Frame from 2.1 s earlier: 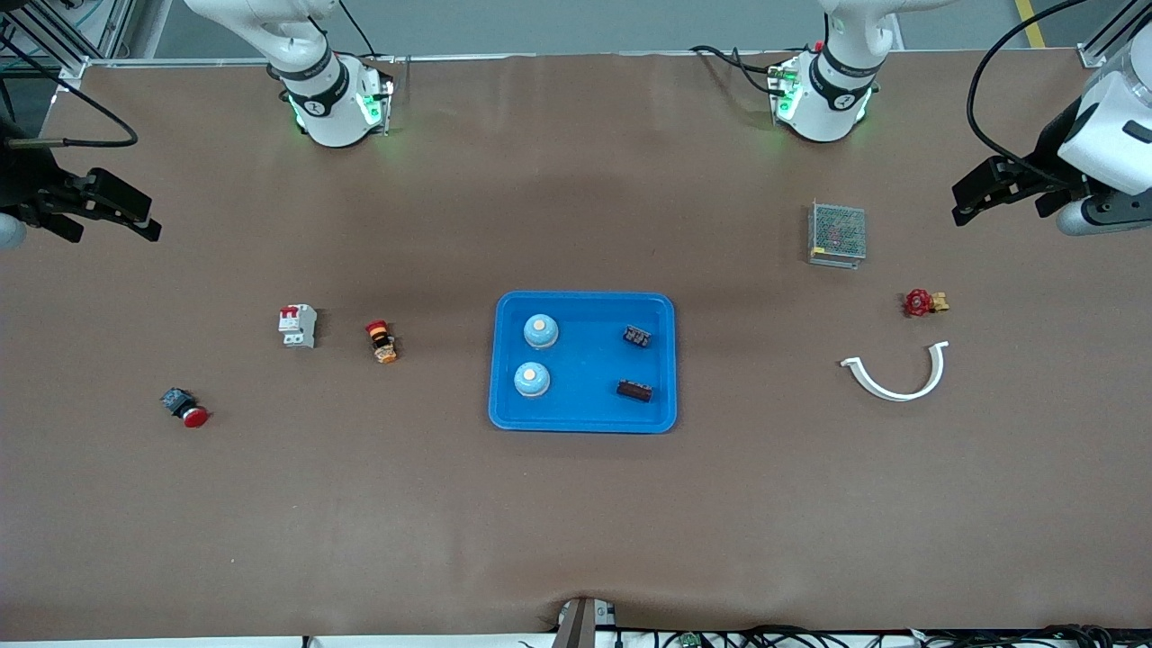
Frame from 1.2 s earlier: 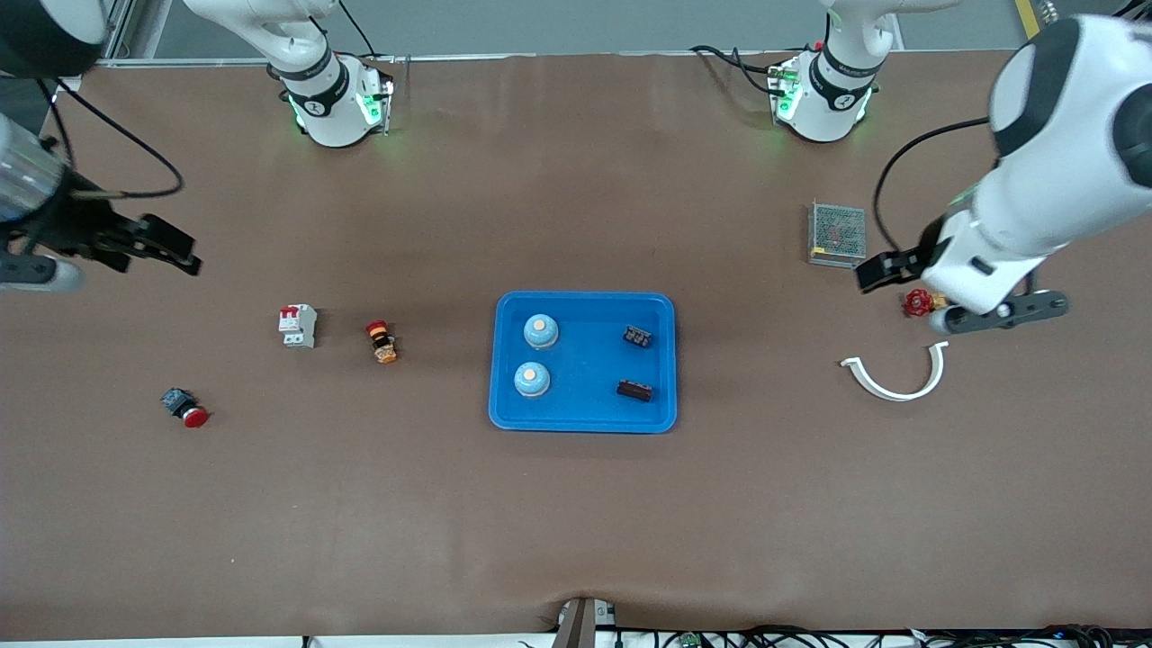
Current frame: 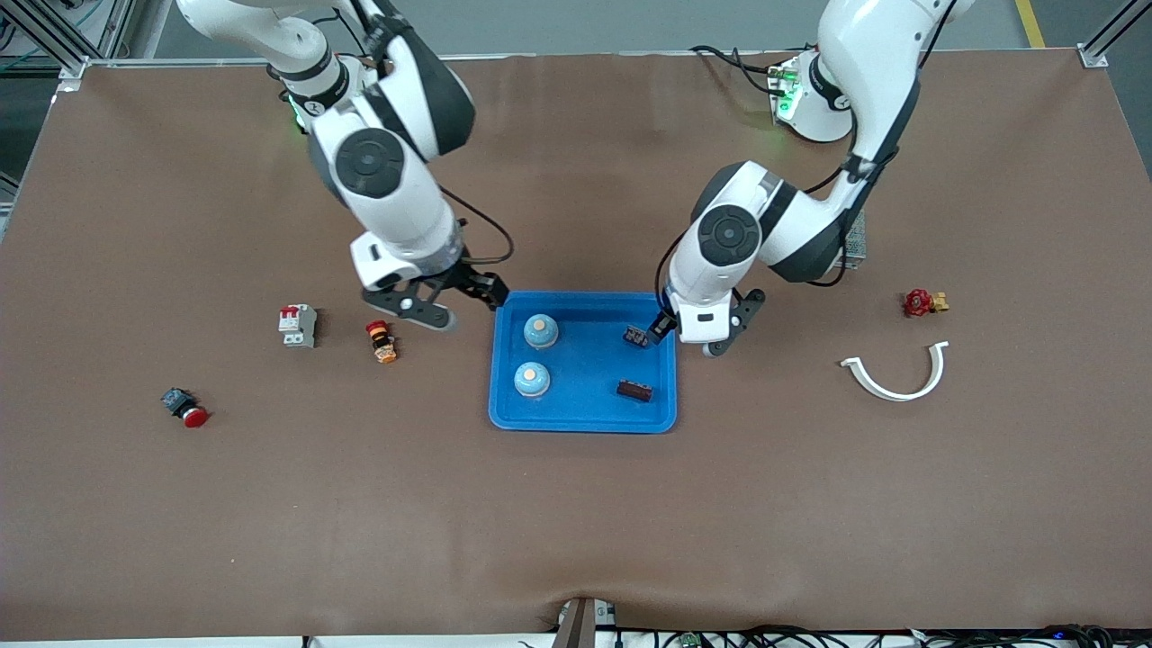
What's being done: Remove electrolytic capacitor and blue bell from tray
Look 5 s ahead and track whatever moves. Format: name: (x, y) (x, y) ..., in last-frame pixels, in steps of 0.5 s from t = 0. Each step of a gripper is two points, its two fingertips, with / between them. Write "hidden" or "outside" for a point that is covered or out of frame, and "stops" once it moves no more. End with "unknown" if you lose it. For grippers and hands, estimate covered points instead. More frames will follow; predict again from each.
short black electrolytic capacitor: (635, 337) (635, 337) (635, 337) (634, 346) (667, 354) (738, 360) (807, 352) (871, 339) (895, 336) (895, 348) (892, 356)
robot's left gripper: (658, 333)/(684, 302) (633, 341)/(648, 314) (630, 346)/(641, 322) (629, 349)/(635, 335) (648, 358)/(654, 342) (735, 362)/(743, 346) (807, 348)/(819, 335) (864, 340)/(880, 332) (886, 337)/(903, 333) (896, 352)/(912, 349) (888, 359)/(905, 357)
robot's right gripper: (441, 288)/(491, 304) (489, 306)/(536, 319) (517, 310)/(561, 322) (518, 317)/(561, 329) (514, 323)/(558, 335) (516, 326)/(559, 338) (519, 330)/(561, 342) (527, 334)/(556, 342) (530, 335)/(559, 344) (525, 327)/(556, 338) (455, 339)/(490, 347)

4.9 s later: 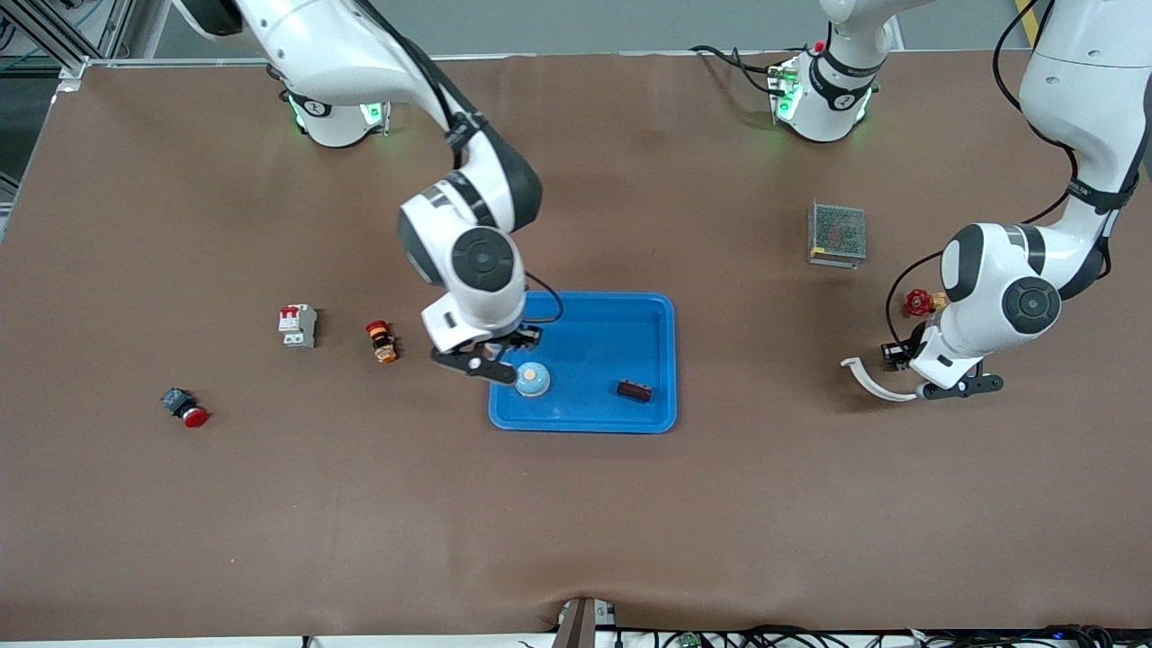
blue bell: hidden (402, 342) (331, 362) (262, 377) (245, 385) (237, 379) (231, 368) (237, 370) (245, 375) stops
long dark brown electrolytic capacitor: (634, 391) (634, 391) (634, 391) (634, 391) (634, 391) (634, 391) (634, 391) (634, 391) (634, 391) (637, 391) (667, 395)
robot's left gripper: (889, 359)/(906, 356) (881, 361)/(908, 358) (885, 362)/(933, 355) (834, 366)/(879, 346) (757, 392)/(789, 358) (666, 400)/(689, 360) (632, 406)/(644, 371) (619, 403)/(628, 373) (620, 399)/(627, 375) (623, 397)/(627, 382) (658, 396)/(664, 380)
robot's right gripper: (484, 334)/(518, 344) (377, 358)/(416, 362) (309, 380)/(349, 379) (243, 393)/(283, 389) (225, 401)/(262, 396) (222, 387)/(258, 381) (216, 376)/(249, 369) (221, 377)/(254, 370) (236, 384)/(267, 378) (235, 387)/(267, 381) (223, 388)/(270, 379)

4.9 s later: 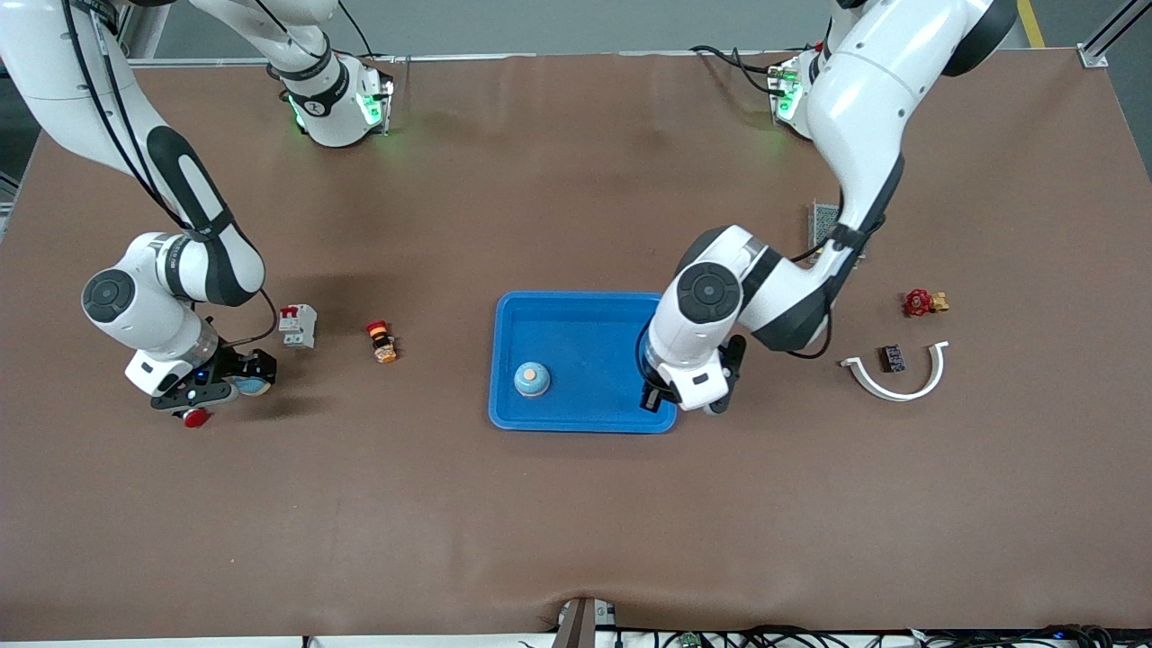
long dark brown electrolytic capacitor: (657, 394) (728, 403) (800, 410) (827, 407) (833, 402) (840, 398) (842, 394) hidden hidden hidden (842, 394)
robot's left gripper: (650, 396)/(655, 380) (720, 401)/(726, 384) (787, 402)/(792, 386) (816, 401)/(820, 385) (829, 401)/(834, 385) (833, 400)/(837, 385) (830, 413)/(842, 374) (808, 422)/(825, 377) (815, 421)/(845, 378) (849, 407)/(891, 368) (890, 388)/(943, 355)
robot's right gripper: (225, 388)/(270, 379) (228, 387)/(275, 377) (255, 376)/(301, 374) (351, 358)/(398, 366) (421, 348)/(467, 362) (477, 351)/(524, 365) (496, 361)/(542, 376) (506, 368)/(550, 385) (511, 375)/(555, 392) stops

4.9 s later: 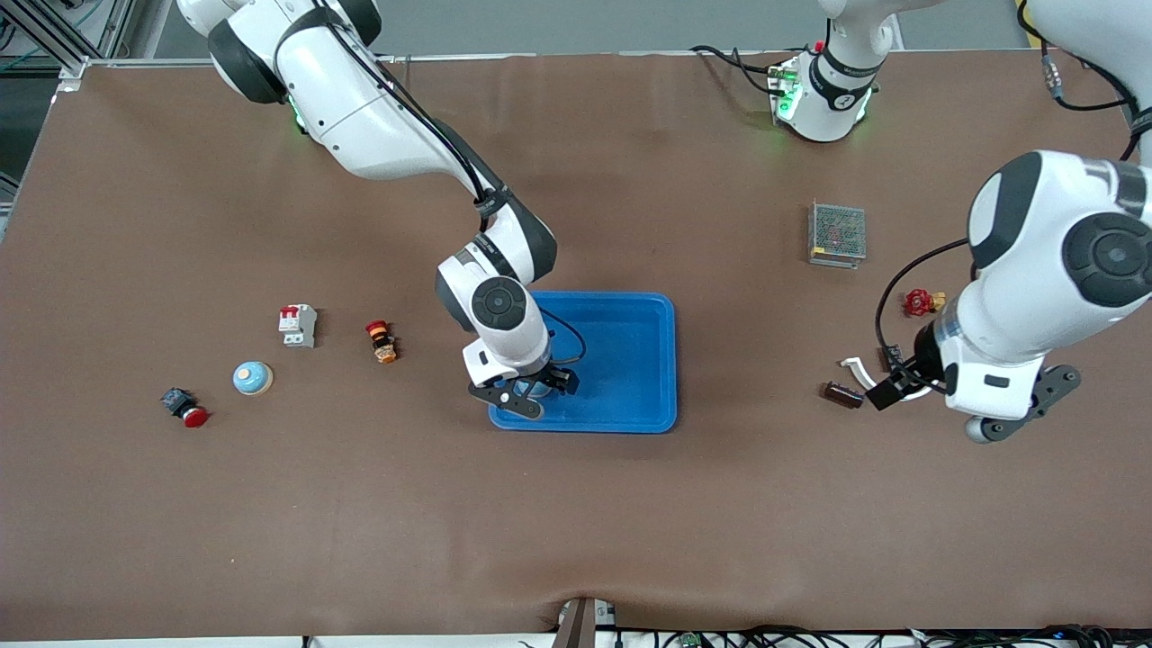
blue bell: (531, 380) (531, 380) (531, 380) (519, 384) (519, 381) (497, 373) (423, 371) (343, 370) (287, 366) (260, 353) (232, 340)
robot's left gripper: (878, 397)/(928, 362) (905, 344)/(969, 317) (956, 269)/(1032, 259) (960, 220)/(1040, 215) (953, 218)/(1030, 214) (951, 220)/(1028, 216) (958, 230)/(1033, 224) (949, 228)/(1024, 221) (933, 223)/(1009, 220) stops
robot's right gripper: (520, 374)/(563, 389) (520, 382)/(552, 392) (521, 383)/(551, 392) (506, 386)/(536, 396) (505, 382)/(535, 395) (492, 372)/(521, 386) (401, 374)/(435, 383) (322, 380)/(359, 381) (271, 377)/(307, 374) (251, 360)/(285, 355) (217, 349)/(250, 343)

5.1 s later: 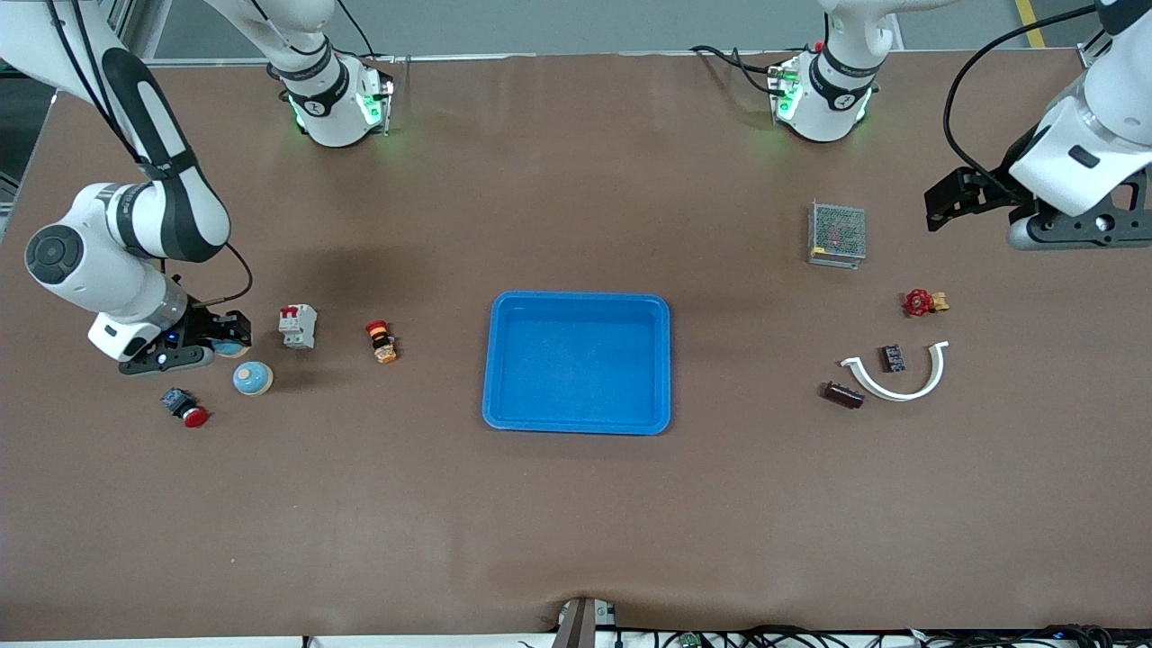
blue bell: (229, 338) (240, 334) (250, 331) (254, 330) stops
robot's right gripper: (214, 348)/(246, 342) (221, 344)/(253, 337) (233, 339)/(264, 333) (238, 336)/(269, 330) (245, 338)/(275, 332) (247, 337)/(277, 331) (237, 337)/(282, 328) (232, 332)/(277, 323) (222, 328)/(268, 319) (202, 333)/(251, 324) (220, 361)/(270, 356)

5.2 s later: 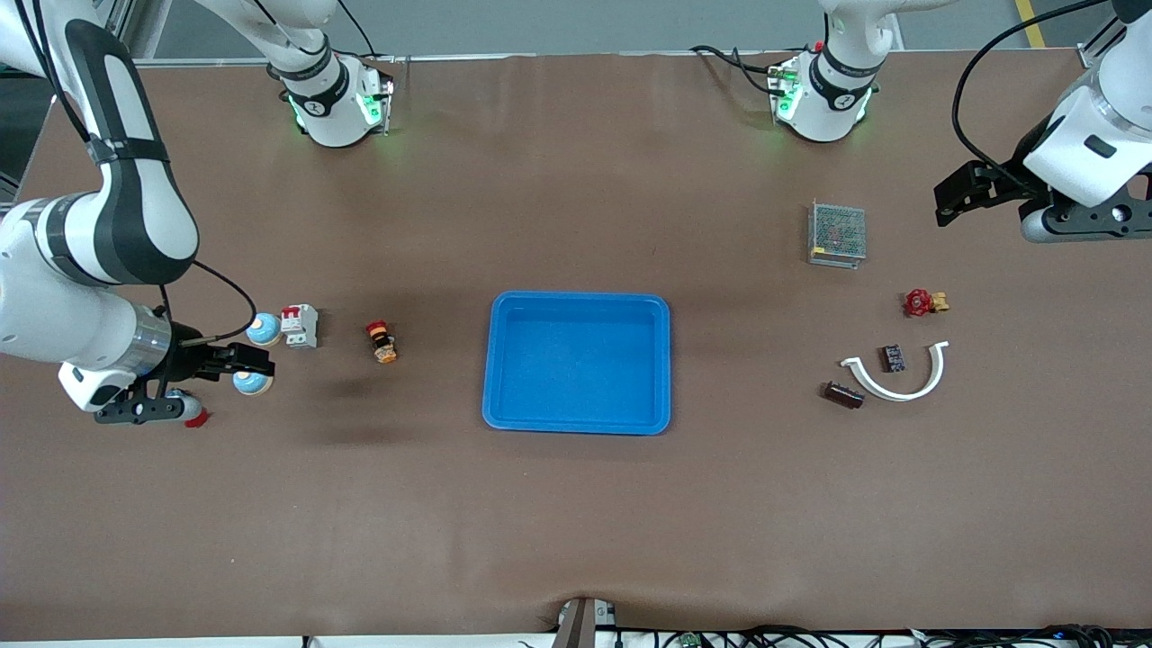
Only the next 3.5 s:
robot's left gripper: (942, 221)/(1017, 218) (942, 220)/(1018, 217) (941, 218)/(1017, 215) (939, 218)/(1015, 215) (937, 217)/(1013, 215) (935, 212)/(1011, 210) (931, 202)/(1007, 200) (937, 195)/(1014, 192)
robot's right gripper: (220, 375)/(271, 370) (203, 394)/(257, 388) (206, 399)/(261, 393) (167, 394)/(229, 391) (127, 351)/(194, 350) (59, 258)/(136, 259) (46, 200)/(124, 200) (49, 164)/(126, 164)

